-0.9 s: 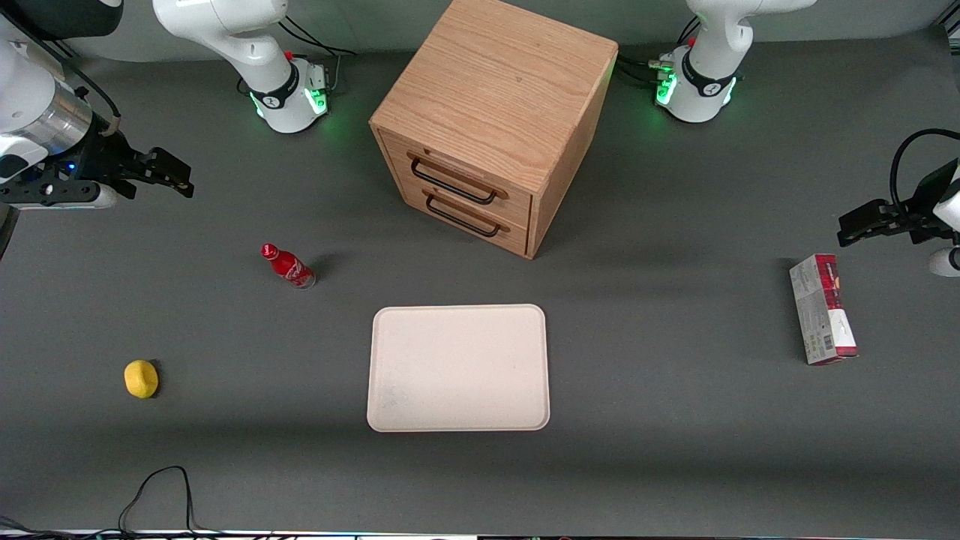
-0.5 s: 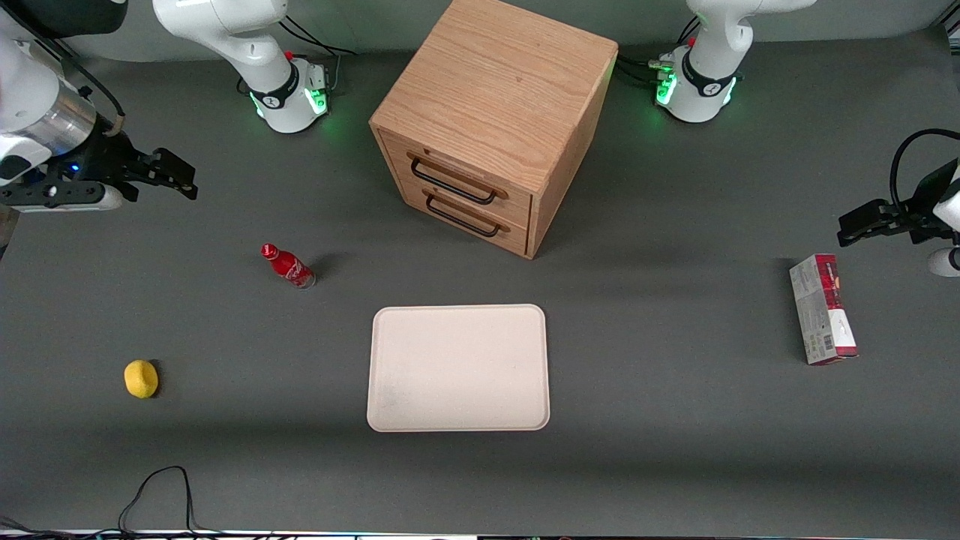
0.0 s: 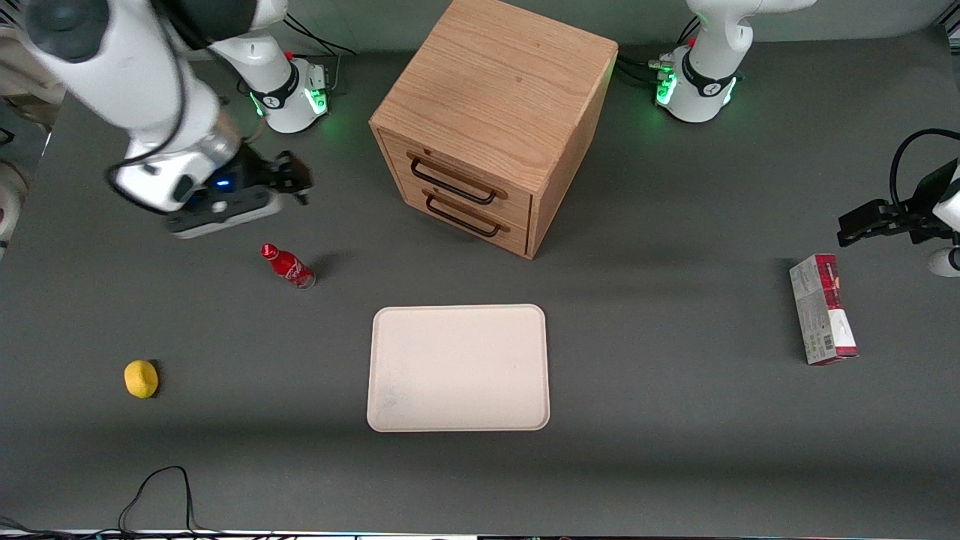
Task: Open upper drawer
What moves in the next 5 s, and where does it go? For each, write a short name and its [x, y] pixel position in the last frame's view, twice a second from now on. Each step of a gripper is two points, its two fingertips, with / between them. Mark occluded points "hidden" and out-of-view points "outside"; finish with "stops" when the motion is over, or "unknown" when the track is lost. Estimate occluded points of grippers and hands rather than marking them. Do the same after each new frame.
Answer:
wooden upper drawer with black handle: [487, 125] [487, 125] [487, 125] [487, 125] [487, 125] [487, 125] [475, 148] [450, 191] [434, 220] [425, 236] [425, 237]
gripper: [248, 217]/[304, 200] [359, 191]/[397, 151] [412, 191]/[440, 148] [426, 209]/[451, 166] [427, 222]/[450, 180] [433, 230]/[455, 190] [421, 251]/[443, 209] [378, 300]/[405, 259] [341, 338]/[373, 298] [301, 332]/[341, 291] [180, 283]/[234, 266]

